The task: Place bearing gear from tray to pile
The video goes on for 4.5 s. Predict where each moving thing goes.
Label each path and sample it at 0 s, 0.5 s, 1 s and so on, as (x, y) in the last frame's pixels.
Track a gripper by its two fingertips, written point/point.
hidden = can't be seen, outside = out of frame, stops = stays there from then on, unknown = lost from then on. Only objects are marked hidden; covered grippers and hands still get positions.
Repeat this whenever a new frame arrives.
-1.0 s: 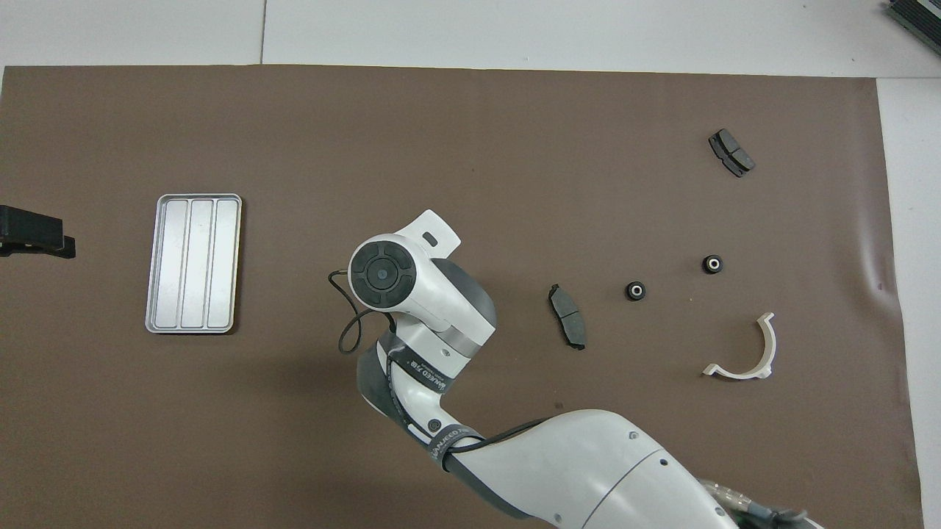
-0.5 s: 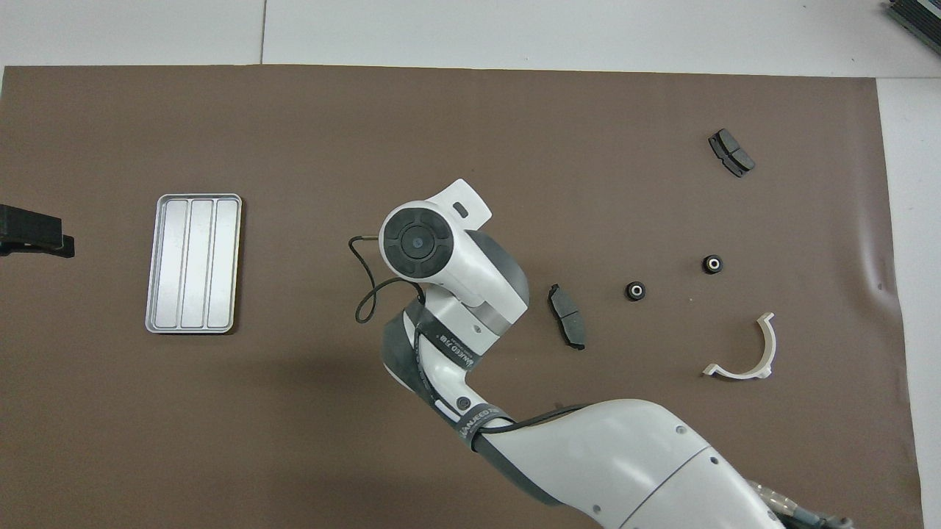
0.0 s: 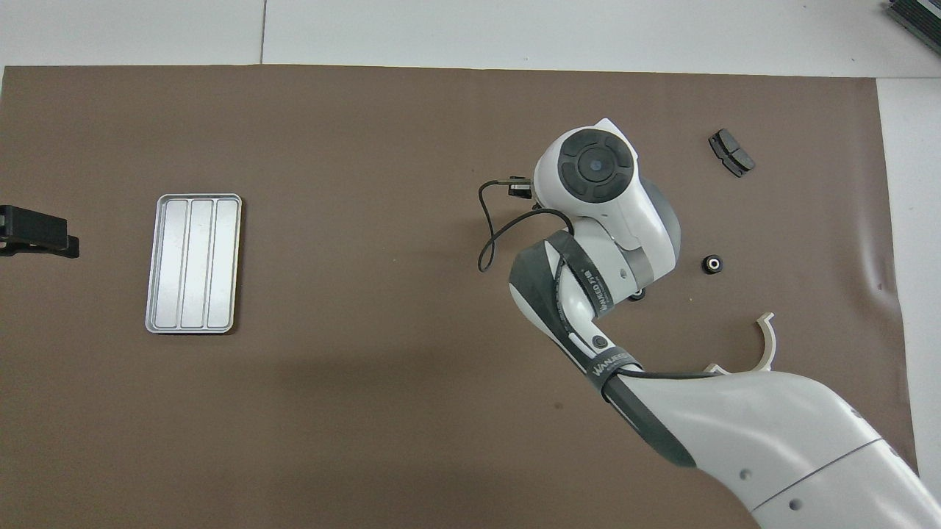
robot's left gripper: (67, 247)/outside (77, 247)/outside (79, 246)/outside (74, 243)/outside (73, 236)/outside (74, 209)/outside (77, 202)/outside (79, 202)/outside (74, 202)/outside (70, 200)/outside
robot's right gripper: (555, 195)/(542, 194) (626, 202)/(613, 202) (661, 205)/(647, 205) (684, 189)/(641, 190) (763, 182)/(700, 181) (810, 212)/(737, 209) (839, 216)/(760, 212) (846, 237)/(764, 233) stops

